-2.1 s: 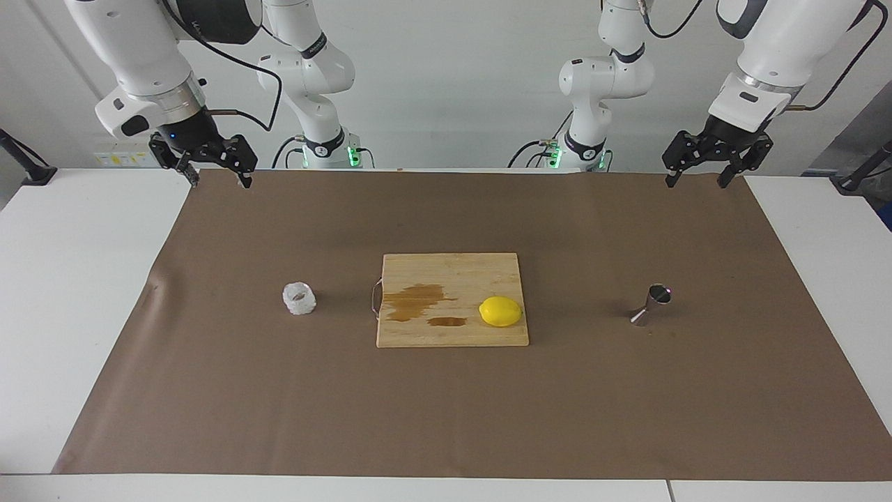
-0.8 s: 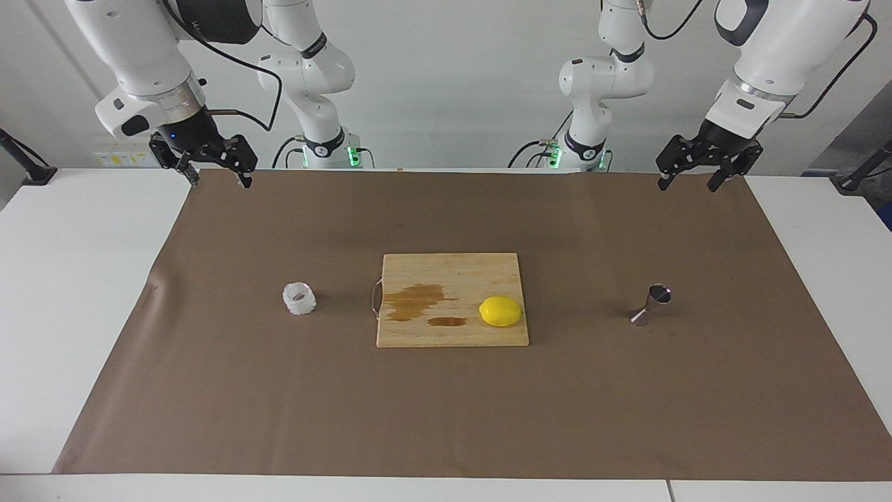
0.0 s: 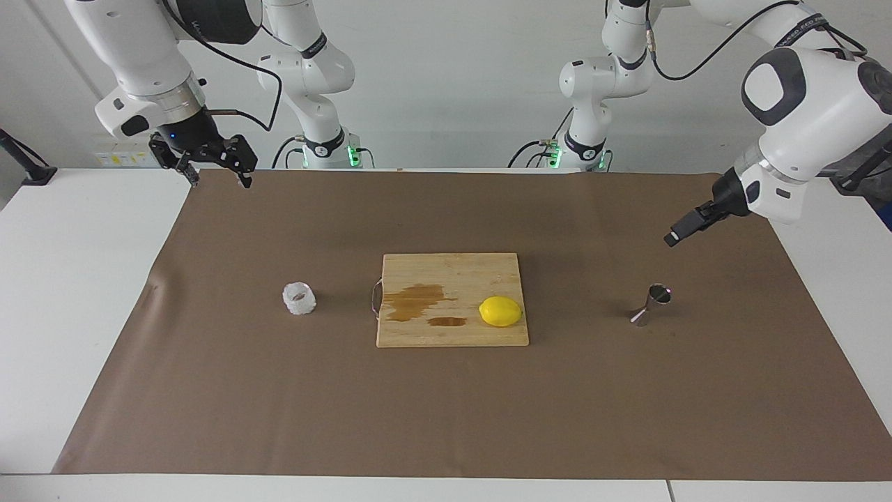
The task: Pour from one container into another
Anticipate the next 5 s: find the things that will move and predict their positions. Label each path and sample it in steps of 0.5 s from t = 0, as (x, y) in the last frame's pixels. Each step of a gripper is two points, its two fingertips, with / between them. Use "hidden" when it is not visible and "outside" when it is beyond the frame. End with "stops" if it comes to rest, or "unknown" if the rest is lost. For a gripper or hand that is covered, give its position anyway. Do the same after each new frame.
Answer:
robot's left gripper: (671, 241)/(700, 227) (685, 265)/(690, 240) (697, 279)/(686, 250) (696, 292)/(675, 261) (683, 298)/(659, 266) (680, 302)/(653, 270) (681, 310)/(652, 278) stops

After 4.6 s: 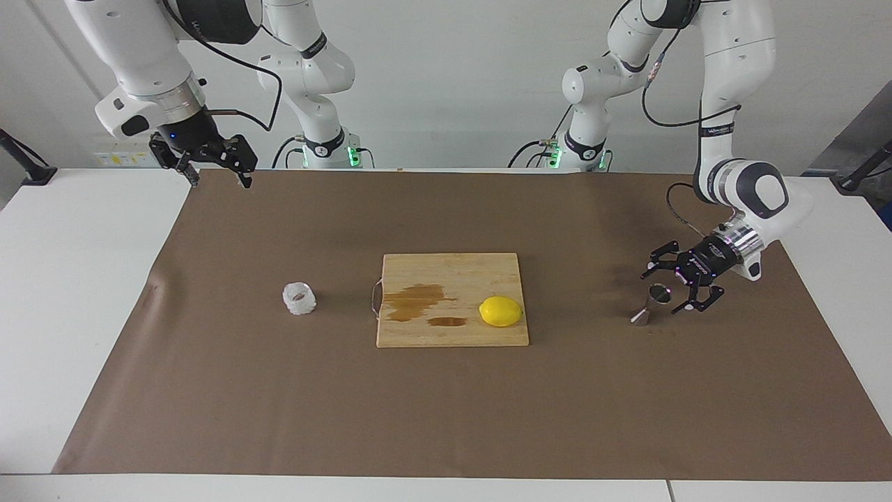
metal jigger: (651, 304) (651, 304) (651, 304) (650, 305) (648, 306) (632, 305) (589, 299) (536, 292) (488, 285) (452, 276) (431, 275)
robot's left gripper: (675, 312)/(646, 281) (676, 313)/(647, 282) (672, 312)/(647, 286) (665, 309)/(649, 292) (665, 309)/(649, 292) (649, 310)/(634, 291) (604, 301)/(591, 281) (547, 296)/(534, 276) (498, 287)/(485, 269) (460, 276)/(446, 259) (425, 279)/(413, 262)

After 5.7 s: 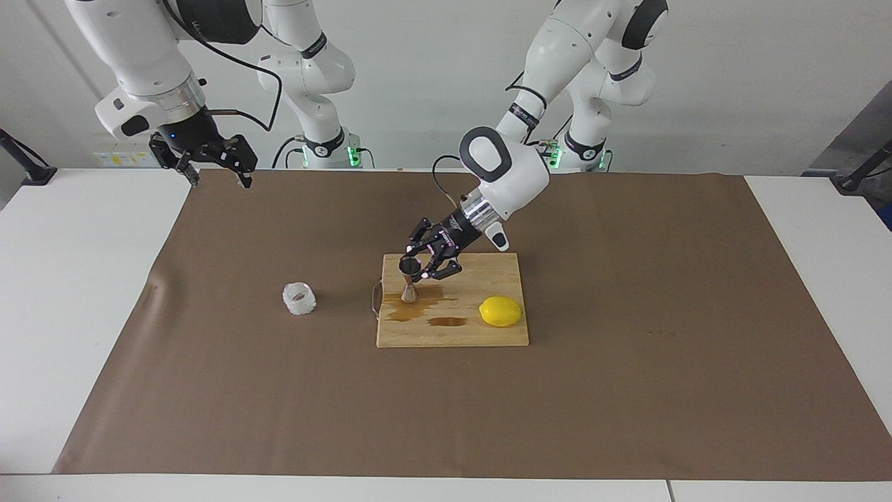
robot's left gripper: (413, 282)/(403, 265) (413, 283)/(403, 266) (413, 284)/(404, 267) (413, 283)/(404, 267) (413, 284)/(403, 266) (415, 285)/(403, 263) (419, 287)/(402, 258) (419, 282)/(402, 251) (436, 274)/(421, 240) (497, 277)/(494, 244) (549, 276)/(554, 246)
robot's right gripper: (198, 182)/(247, 184) (198, 182)/(247, 184) (198, 181)/(247, 183) (198, 185)/(248, 182) (201, 210)/(250, 193) (197, 228)/(241, 204) (205, 243)/(244, 215) (228, 277)/(256, 243) (250, 304)/(271, 269) (280, 310)/(294, 275) (300, 319)/(311, 285)

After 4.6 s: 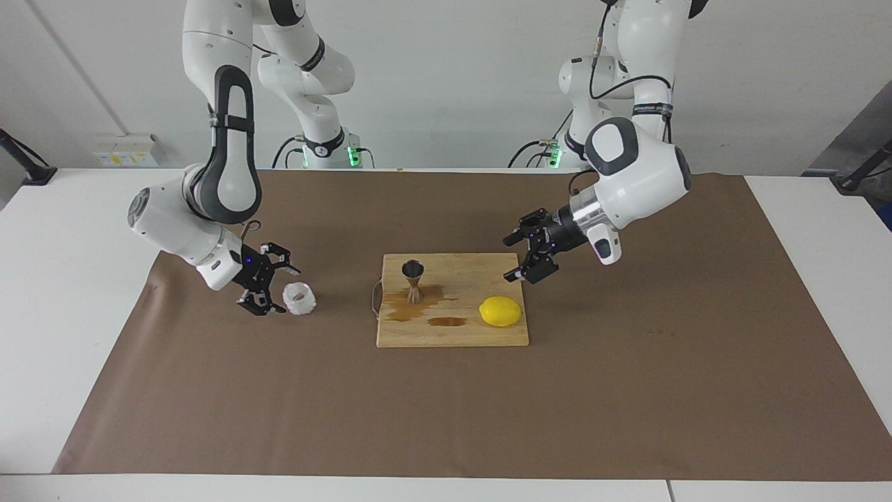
small white cup: (298, 298) (298, 298) (300, 298) (302, 298) (313, 297) (338, 287) (352, 282) (363, 278) (370, 274) (381, 271) (385, 269)
robot's left gripper: (507, 278)/(505, 245) (552, 276)/(558, 247) (603, 277)/(614, 253) (665, 266)/(689, 253) (692, 245)/(731, 240) (702, 214)/(749, 215) (692, 189)/(741, 194) (684, 188)/(732, 191) stops
robot's right gripper: (284, 310)/(297, 276) (301, 319)/(312, 285) (301, 320)/(311, 286) (306, 315)/(311, 297) (321, 315)/(326, 296) (341, 305)/(345, 286) (351, 302)/(355, 283) (368, 296)/(371, 277) (368, 294)/(370, 275) (381, 289)/(381, 272) (389, 286)/(387, 270)

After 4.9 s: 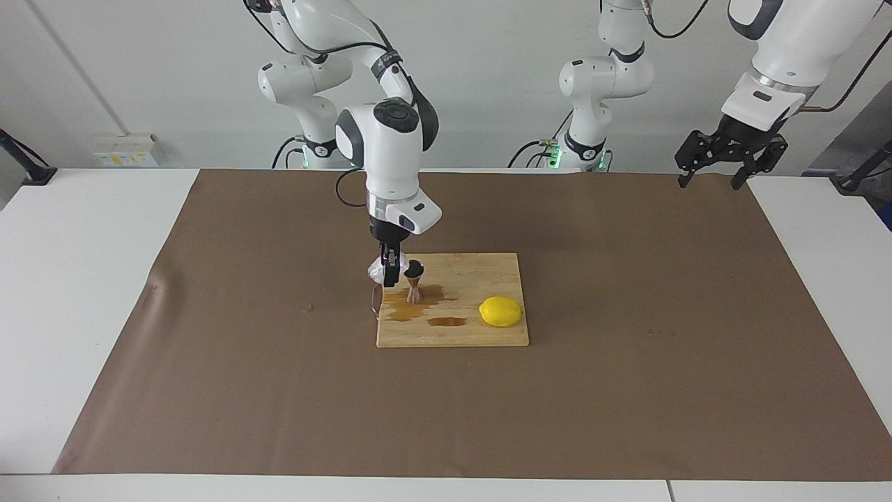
small white cup: (386, 269) (381, 268) (381, 269) (387, 268) (391, 266) (393, 265) (392, 265) (386, 267) (381, 264) (358, 267) (317, 280)
robot's right gripper: (389, 286)/(387, 270) (384, 287)/(381, 271) (382, 288)/(378, 272) (390, 288)/(385, 274) (393, 287)/(387, 274) (396, 286)/(388, 273) (395, 286)/(388, 274) (392, 284)/(389, 271) (383, 283)/(387, 268) (355, 287)/(364, 270) (309, 300)/(319, 282)

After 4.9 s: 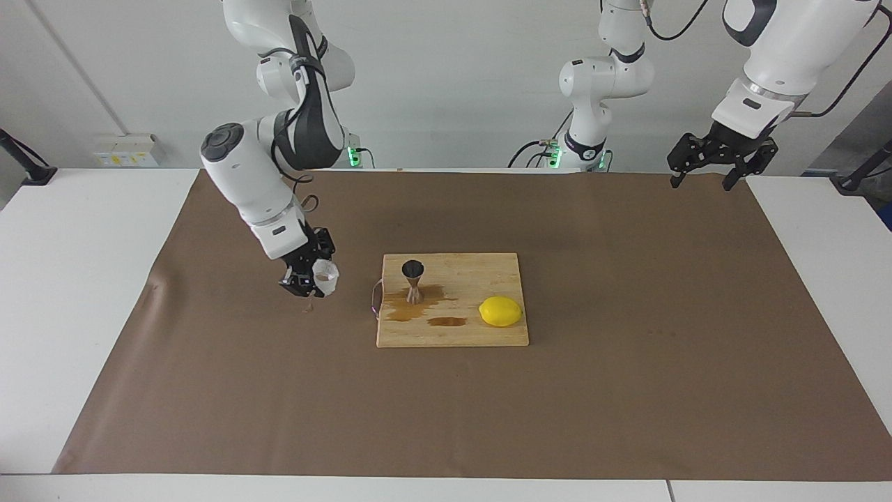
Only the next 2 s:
small white cup: (323, 276) (302, 291) (301, 300) stops
robot's right gripper: (321, 296)/(332, 278) (303, 309)/(312, 291) (305, 318)/(313, 301) (299, 325)/(313, 293) (293, 300)/(314, 266)

